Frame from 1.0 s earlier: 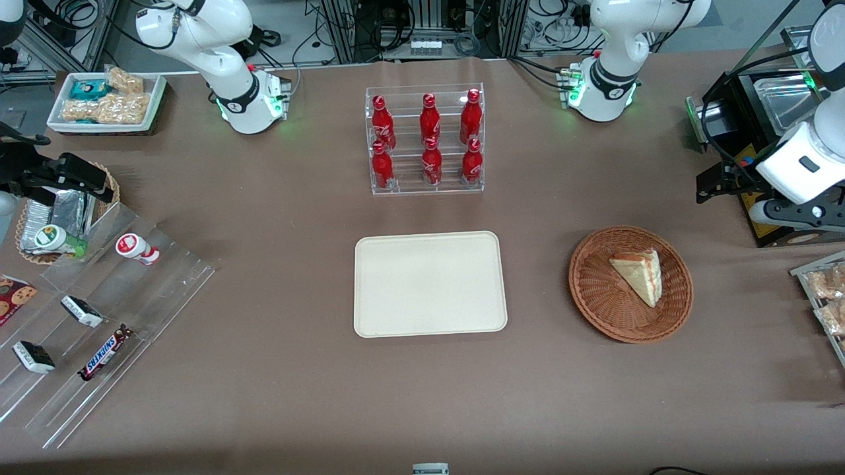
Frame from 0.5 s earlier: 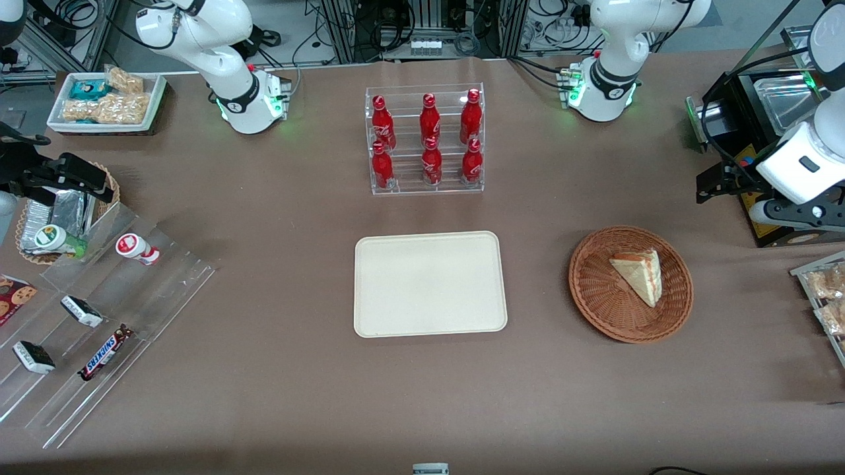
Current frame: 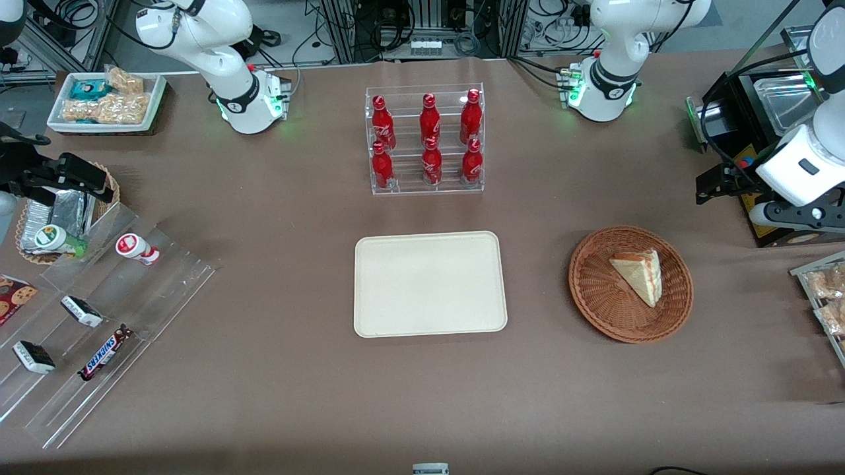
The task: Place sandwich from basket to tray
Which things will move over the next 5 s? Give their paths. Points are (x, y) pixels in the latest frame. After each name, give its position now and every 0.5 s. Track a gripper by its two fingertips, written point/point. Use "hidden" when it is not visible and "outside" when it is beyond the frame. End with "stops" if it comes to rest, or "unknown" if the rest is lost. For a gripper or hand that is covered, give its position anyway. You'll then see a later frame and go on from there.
triangular sandwich: (639, 276) (639, 276) (639, 276) (639, 276) (639, 276) (609, 276) (527, 277) (454, 279) (444, 280) (434, 281) (433, 281)
gripper: (700, 199)/(754, 204) (684, 220)/(733, 224) (651, 253)/(692, 252) (641, 268)/(670, 250) (636, 272)/(655, 254) (637, 272)/(643, 268) (539, 273)/(544, 271) (450, 261)/(455, 260) (433, 263)/(438, 262) (418, 267)/(442, 264) (481, 259)/(523, 251)

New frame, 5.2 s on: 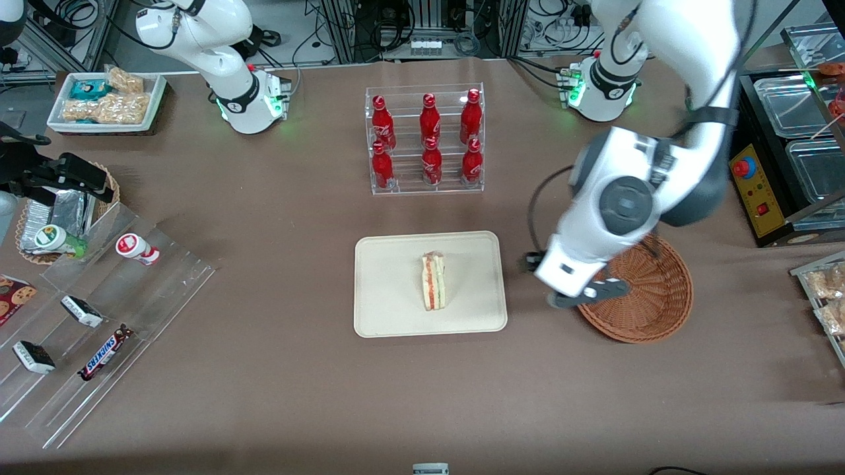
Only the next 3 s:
gripper: (527, 269)/(570, 260) (621, 255)/(666, 253) (657, 225)/(706, 225) (689, 212)/(740, 212) (683, 217)/(736, 220) (683, 216)/(736, 221) (674, 211)/(727, 217)

